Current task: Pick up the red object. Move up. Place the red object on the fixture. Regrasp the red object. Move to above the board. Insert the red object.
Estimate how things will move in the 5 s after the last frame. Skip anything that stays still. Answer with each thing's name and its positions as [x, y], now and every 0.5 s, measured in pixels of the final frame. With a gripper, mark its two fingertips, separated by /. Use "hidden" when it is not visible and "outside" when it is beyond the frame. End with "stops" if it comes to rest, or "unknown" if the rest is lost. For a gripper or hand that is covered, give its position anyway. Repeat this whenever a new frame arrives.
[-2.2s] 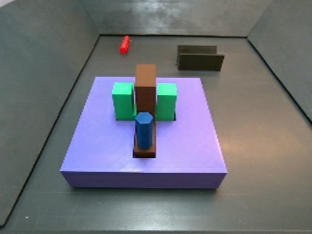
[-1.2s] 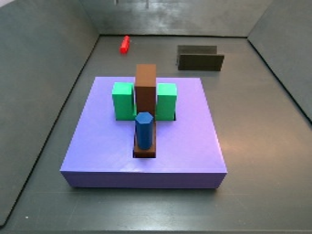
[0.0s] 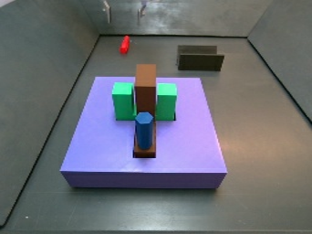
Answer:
red peg: [125, 45] [125, 45] [125, 45] [126, 45] [126, 46] [126, 43] [125, 39] [124, 34] [125, 27] [136, 22] [148, 18]
gripper: [138, 24]/[110, 22] [140, 37]/[113, 35] [141, 46]/[115, 44] [138, 51]/[113, 49] [131, 51]/[120, 50] [131, 51]/[119, 50] [129, 50]/[117, 50] [128, 37]/[116, 37] [131, 29]/[119, 29] [143, 23]/[131, 23] [155, 18]/[142, 20]

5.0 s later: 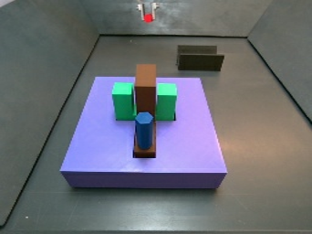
red peg: [148, 18] [161, 19] [173, 24] [185, 31] [196, 37] [206, 42] [205, 45] [205, 48] stops
gripper: [155, 18]/[142, 20] [168, 19]/[154, 21] [183, 19]/[168, 22] [195, 22]/[180, 25] [204, 33]/[190, 36] [215, 39]/[201, 41] [214, 42]/[200, 45] [214, 45]/[201, 48] [214, 44]/[201, 47] [225, 41]/[194, 48] [230, 33]/[199, 37]

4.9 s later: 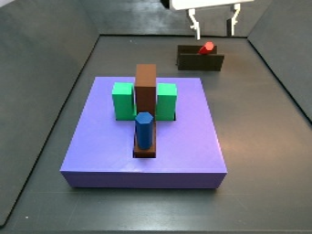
gripper: [230, 34]/[199, 39] [230, 31]/[201, 36] [229, 28]/[201, 34] [233, 29]/[202, 36] [226, 40]/[195, 46] [222, 47]/[192, 52] [221, 47]/[191, 52] [220, 49]/[190, 54] [220, 48]/[190, 53] [212, 49]/[199, 51] [212, 50]/[199, 52]

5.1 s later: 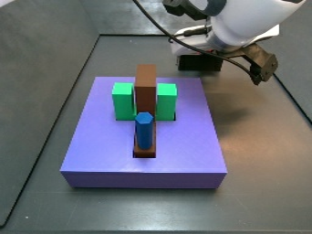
red peg: [205, 49] [206, 43] hidden hidden hidden hidden hidden hidden [140, 9] [134, 28] [143, 43]
gripper: [212, 50]/[199, 52] [214, 48]/[200, 50] [225, 2]/[209, 5] outside outside outside outside outside outside [144, 16]/[120, 16] [151, 41]/[131, 39]

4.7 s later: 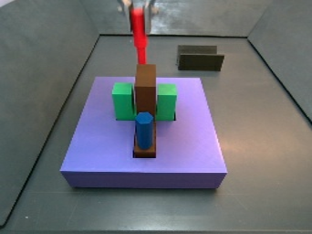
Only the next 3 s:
red peg: [140, 36] [145, 48] [149, 56] [149, 57] [147, 58] [146, 65] [145, 72]
gripper: [150, 31]/[128, 30] [154, 44]/[134, 41] [159, 52]/[140, 49] [159, 53]/[139, 50] [156, 54]/[137, 51] [155, 62]/[136, 58] [157, 70]/[139, 67]

